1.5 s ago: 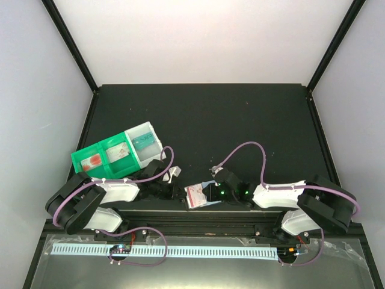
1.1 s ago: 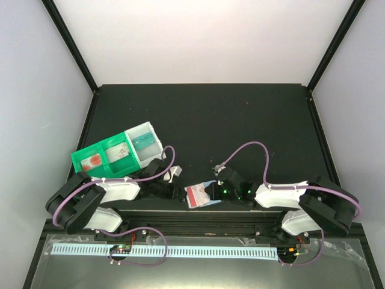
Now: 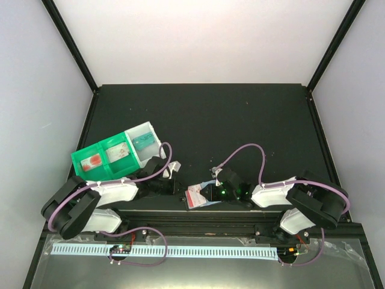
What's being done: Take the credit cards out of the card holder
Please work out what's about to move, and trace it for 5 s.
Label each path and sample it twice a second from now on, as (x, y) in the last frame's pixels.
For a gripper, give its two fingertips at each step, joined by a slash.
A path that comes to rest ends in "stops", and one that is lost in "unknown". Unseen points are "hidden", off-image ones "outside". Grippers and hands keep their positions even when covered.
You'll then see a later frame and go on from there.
white card with pink floral pattern: (197, 195) (197, 195) (200, 194) (204, 189) (204, 180) (200, 173) (198, 174) (195, 178) (194, 192) (193, 198) (193, 198)
left gripper: (183, 187)/(183, 189) (190, 190)/(189, 191) (187, 190)/(187, 192) (189, 186)/(188, 188) (190, 178)/(189, 181) (191, 175)/(190, 177) (191, 177)/(190, 178) (191, 181)/(190, 182) (189, 193)/(188, 195) (188, 197)/(187, 199) (188, 197)/(187, 199)
right gripper: (200, 191)/(200, 193) (200, 191)/(200, 193) (204, 190)/(205, 191) (208, 185)/(209, 187) (209, 178)/(210, 180) (207, 172)/(207, 173) (205, 172)/(205, 174) (205, 169)/(204, 174) (205, 171)/(202, 178) (197, 181)/(195, 188) (195, 184)/(195, 188)

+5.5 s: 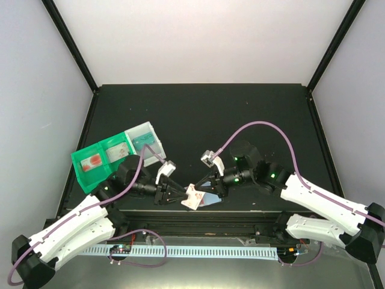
white card with pink floral pattern: (193, 197) (189, 178) (185, 158) (184, 156) (180, 151) (166, 142) (138, 139) (120, 145) stops
left gripper: (188, 194)/(187, 197) (179, 173)/(181, 179) (176, 165)/(175, 168) (175, 163)/(175, 165) (172, 158)/(171, 160) (159, 147)/(158, 149) (133, 142)/(133, 144) (117, 147)/(117, 148) (114, 146)/(113, 148) (116, 143)/(115, 144) (114, 143)/(114, 144)
right gripper: (195, 186)/(195, 188) (194, 169)/(195, 171) (194, 152)/(194, 154) (195, 151)/(194, 154) (201, 155)/(200, 158) (215, 163)/(214, 166) (225, 167)/(221, 171) (234, 166)/(223, 172) (238, 164)/(226, 169) (242, 162)/(229, 166) (244, 160)/(231, 165)

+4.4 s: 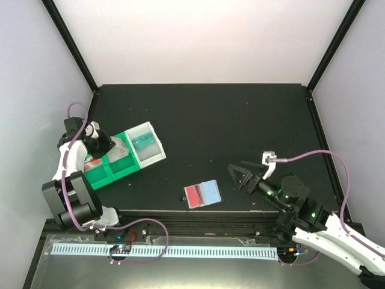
left gripper: (116, 143)/(115, 144) (115, 143)/(114, 144) (113, 143)/(113, 144) (110, 137)/(113, 142) (112, 128)/(116, 134) (128, 133)/(130, 137) (146, 146)/(146, 149) (159, 160)/(159, 162) (173, 174)/(172, 176) (181, 182)/(180, 184) (182, 183)/(182, 185)
right gripper: (241, 162)/(228, 167) (244, 161)/(230, 166) (246, 159)/(233, 164) (247, 160)/(232, 164) (244, 164)/(228, 167) (243, 169)/(228, 170) (235, 175)/(224, 175) (222, 182)/(216, 183) (208, 189)/(207, 191) (198, 193)/(199, 196) (196, 192)/(197, 195)

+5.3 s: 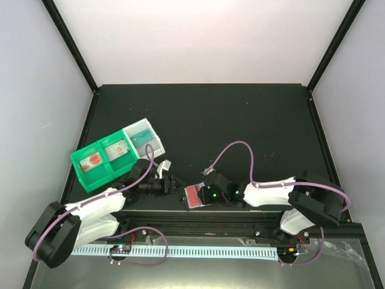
white card with red circles: (194, 196) (194, 196) (194, 196) (194, 195) (193, 194) (193, 193) (199, 193) (201, 194) (203, 196) stops
left gripper: (186, 183)/(185, 185) (187, 185)/(186, 187) (187, 187)/(186, 189) (188, 188)/(187, 190) (190, 187)/(189, 189) (192, 186)/(191, 188) (199, 192)/(198, 194) (203, 193)/(203, 195) (205, 193)/(204, 195) (202, 192)/(201, 194) (200, 192)/(199, 194)
right gripper: (198, 192)/(199, 195) (198, 192)/(198, 195) (197, 191)/(198, 194) (197, 191)/(198, 194) (195, 193)/(196, 195) (194, 194)/(195, 196) (201, 192)/(202, 194) (211, 189)/(212, 191) (212, 188)/(213, 190) (209, 190)/(210, 193) (207, 193)/(207, 195)

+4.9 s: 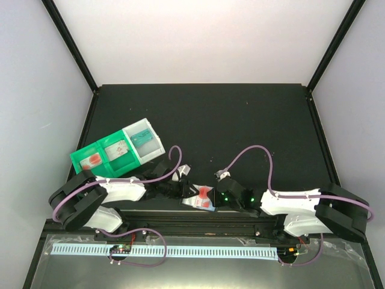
white card with red circles: (203, 196) (203, 196) (203, 196) (203, 196) (199, 193) (194, 191) (193, 194) (193, 203) (194, 203) (191, 188) (189, 174)
left gripper: (200, 192)/(199, 194) (200, 193)/(199, 194) (199, 194)/(199, 195) (200, 194)/(199, 196) (197, 192)/(196, 193) (192, 190)/(192, 191) (190, 192)/(189, 194) (191, 200)/(190, 202) (189, 201)/(189, 203) (181, 190)/(184, 194) (174, 178)/(180, 184)
right gripper: (207, 193)/(208, 194) (206, 193)/(206, 195) (205, 193)/(206, 196) (205, 193)/(206, 196) (205, 193)/(206, 196) (205, 192)/(205, 195) (203, 189)/(203, 192) (201, 194)/(200, 197) (199, 194)/(198, 196) (198, 182)/(197, 184) (196, 169)/(196, 172)

